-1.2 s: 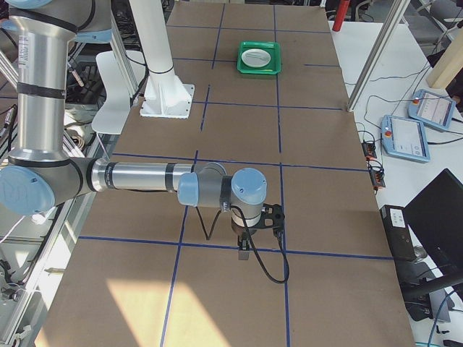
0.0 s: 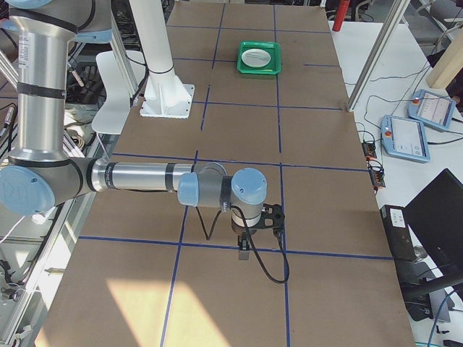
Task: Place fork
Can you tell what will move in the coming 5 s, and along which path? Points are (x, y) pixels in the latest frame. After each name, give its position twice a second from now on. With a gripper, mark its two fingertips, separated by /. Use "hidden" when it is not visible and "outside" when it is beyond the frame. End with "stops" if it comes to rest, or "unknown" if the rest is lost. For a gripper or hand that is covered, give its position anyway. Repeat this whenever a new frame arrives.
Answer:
right gripper: outside outside (265, 32)/(265, 30) (261, 41)/(261, 39) (256, 54)/(256, 51) (255, 56)/(255, 53) (254, 57)/(254, 54) (254, 57)/(254, 55) (254, 57)/(254, 55) (255, 56)/(255, 55) (255, 53)/(255, 52)

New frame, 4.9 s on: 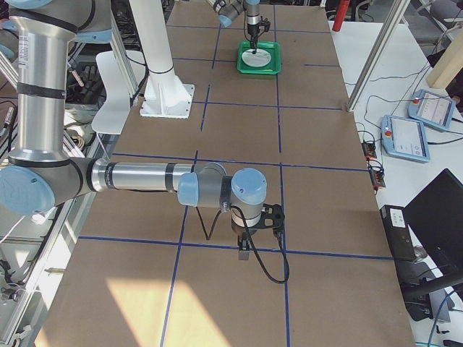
pale plastic fork: (255, 54) (257, 50) (258, 46) stops
right gripper: (255, 54)/(255, 53) (256, 50)/(256, 49) (257, 46)/(257, 44) (258, 43)/(258, 41) (258, 43)/(258, 41) (258, 38)/(258, 35) (258, 32)/(258, 30) outside outside outside outside

